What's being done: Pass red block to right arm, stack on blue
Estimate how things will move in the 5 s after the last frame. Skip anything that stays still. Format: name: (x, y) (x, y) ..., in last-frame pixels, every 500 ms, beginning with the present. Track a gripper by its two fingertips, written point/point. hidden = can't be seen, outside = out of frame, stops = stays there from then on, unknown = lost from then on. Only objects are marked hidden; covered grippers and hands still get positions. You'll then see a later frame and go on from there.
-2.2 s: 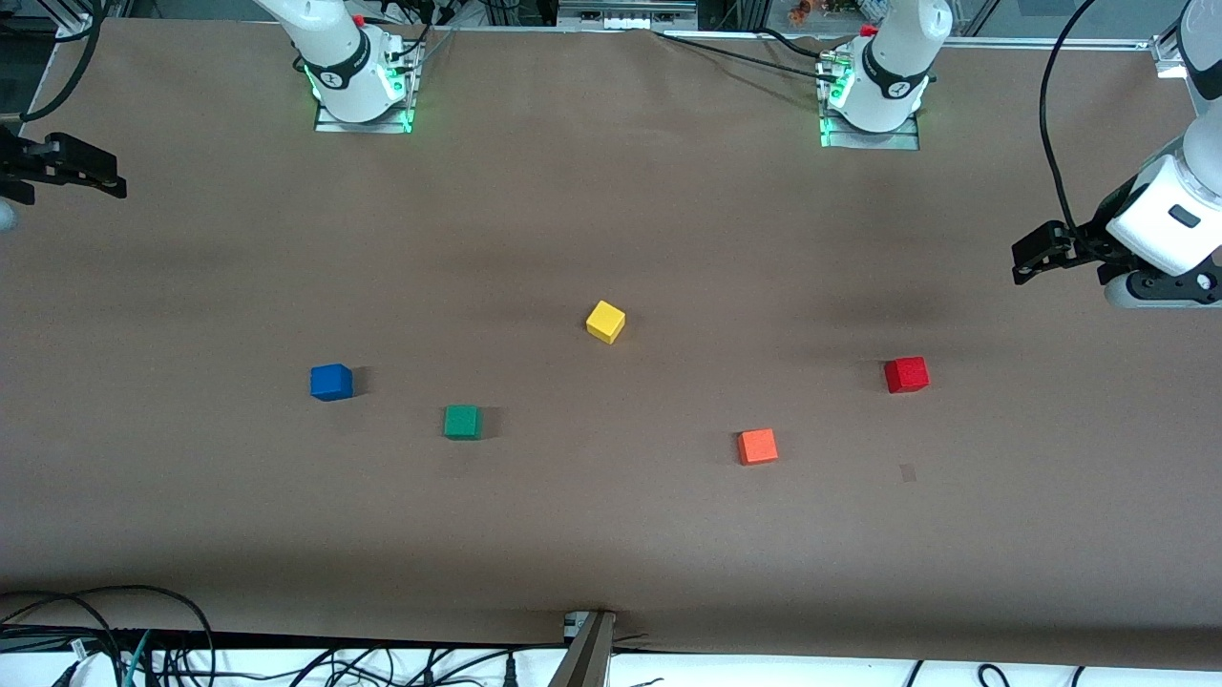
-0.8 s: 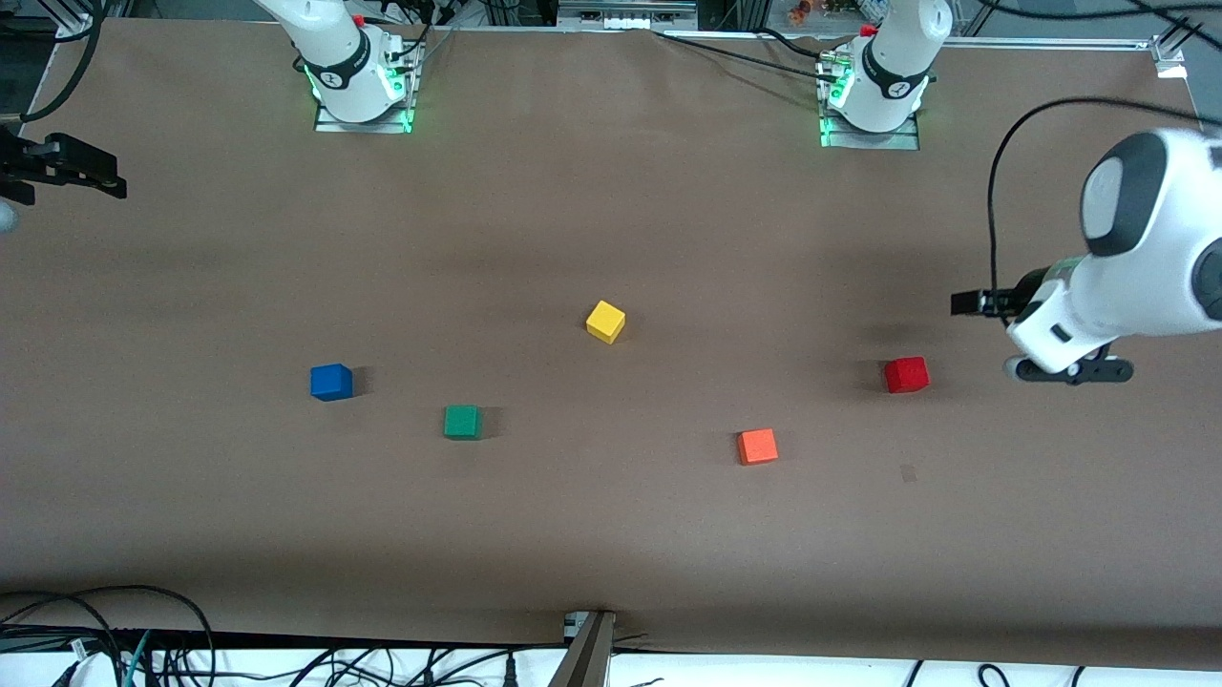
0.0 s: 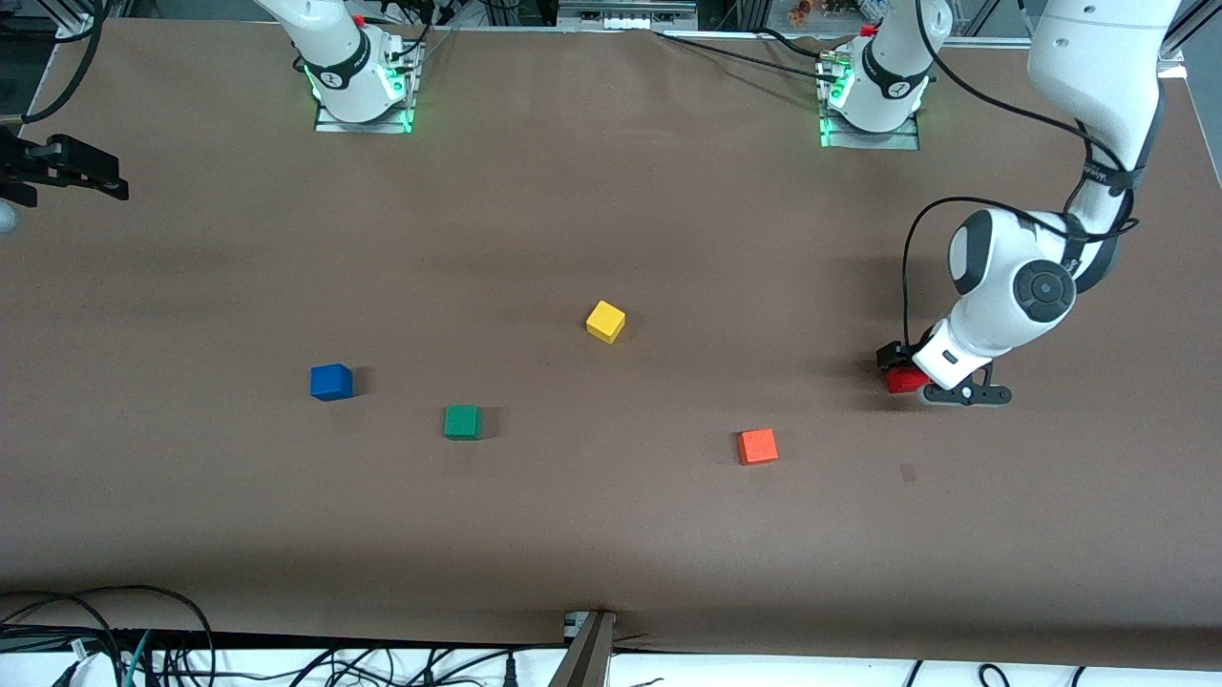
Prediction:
red block: (907, 374) (907, 374) (908, 378) (919, 387) (878, 384) (820, 370) (755, 351) (683, 328) (638, 306) (616, 307) (603, 314)
robot's left gripper: (884, 368)/(935, 370) (877, 373)/(926, 375) (887, 379)/(916, 380) (911, 387)/(944, 391) (861, 375)/(896, 391) (795, 360)/(825, 386) (733, 330)/(754, 366) (665, 313)/(674, 351) (618, 286)/(624, 327) (604, 291)/(609, 332) (585, 296)/(592, 336)
robot's right gripper: (38, 199)/(122, 193) (43, 200)/(126, 193) (56, 208)/(137, 200) (96, 229)/(169, 219) (155, 249)/(215, 234) (266, 284)/(294, 269) (353, 327)/(351, 322) (454, 362)/(450, 372) (514, 359)/(515, 371) (535, 325)/(541, 338) (534, 316)/(538, 323)

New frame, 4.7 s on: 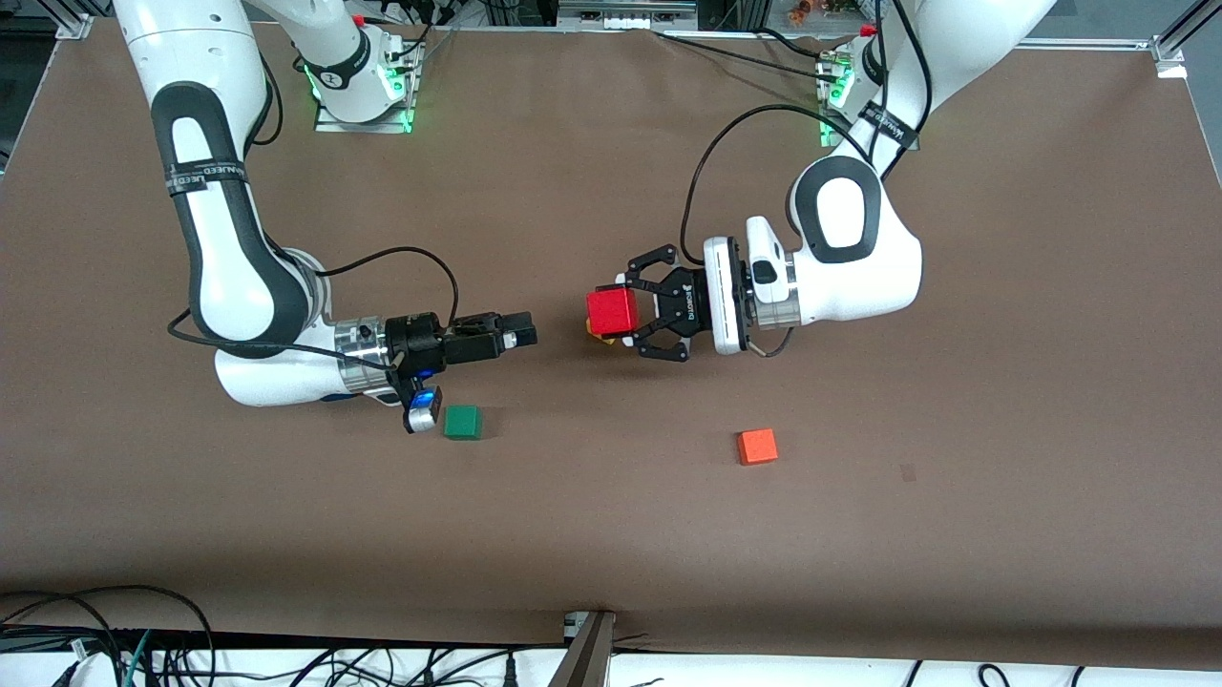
red block: (611, 311) (599, 315) (590, 312) (588, 312) (588, 313) (588, 313) (588, 313) (583, 318) (548, 330) (462, 349) (381, 370)
robot's left gripper: (597, 294)/(603, 335) (585, 297)/(591, 337) (575, 294)/(582, 334) (574, 296)/(582, 336) (574, 297)/(581, 336) (575, 298)/(582, 338) (577, 286)/(588, 348) (576, 280)/(588, 349) (624, 304)/(641, 374) (659, 307)/(674, 374) (736, 275)/(755, 335)
robot's right gripper: (534, 318)/(540, 332) (535, 318)/(538, 319) (552, 318)/(546, 318) (565, 317)/(560, 317) (586, 318)/(583, 319) (599, 320)/(598, 320) (600, 320)/(598, 320) (595, 323)/(593, 324) (556, 338)/(558, 336) (463, 358)/(478, 353) (363, 383)/(391, 373)

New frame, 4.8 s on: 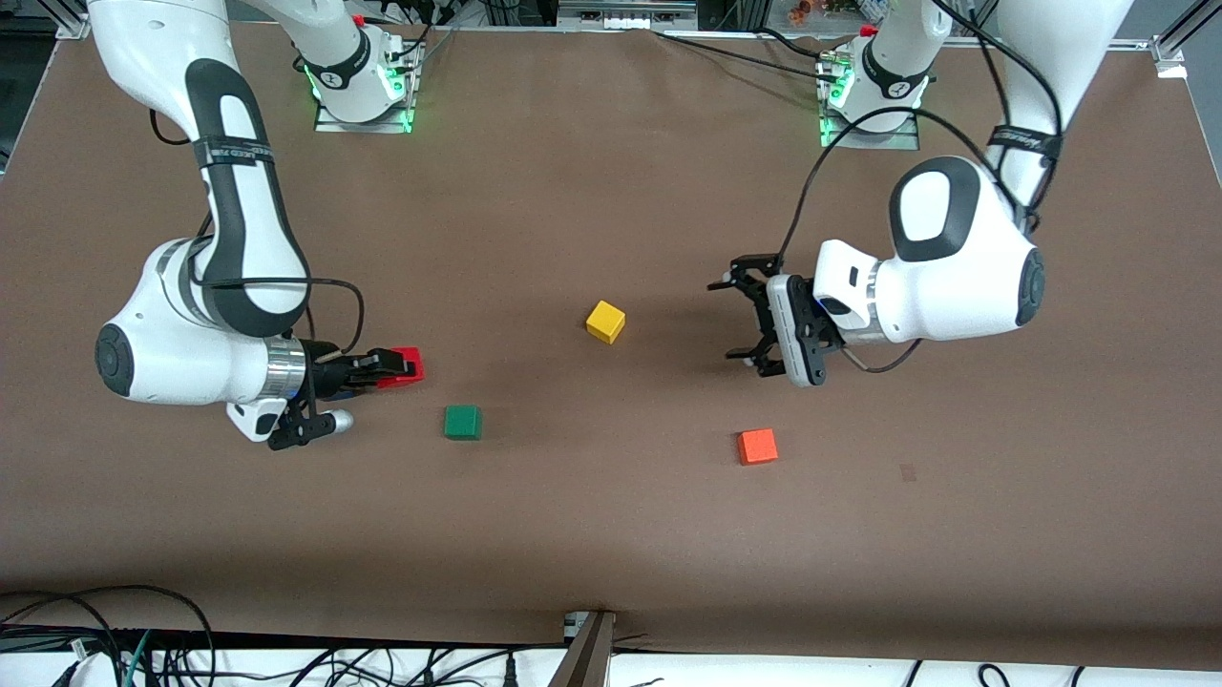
red block: (399, 366) (339, 379) (321, 381) stops
robot's left gripper: (709, 289)/(725, 351) (811, 247)/(848, 303) (916, 256)/(986, 284) (1053, 251)/(1141, 259) (1028, 245)/(1111, 249) (1031, 246)/(1113, 249) stops
robot's right gripper: (390, 379)/(415, 370) (320, 391)/(352, 379) (302, 399)/(334, 388) (298, 392)/(331, 383) (298, 386)/(330, 377) (297, 390)/(329, 381) (301, 388)/(333, 379) (287, 388)/(338, 374) (231, 364)/(289, 349) (161, 303)/(226, 296) (118, 239)/(191, 244)

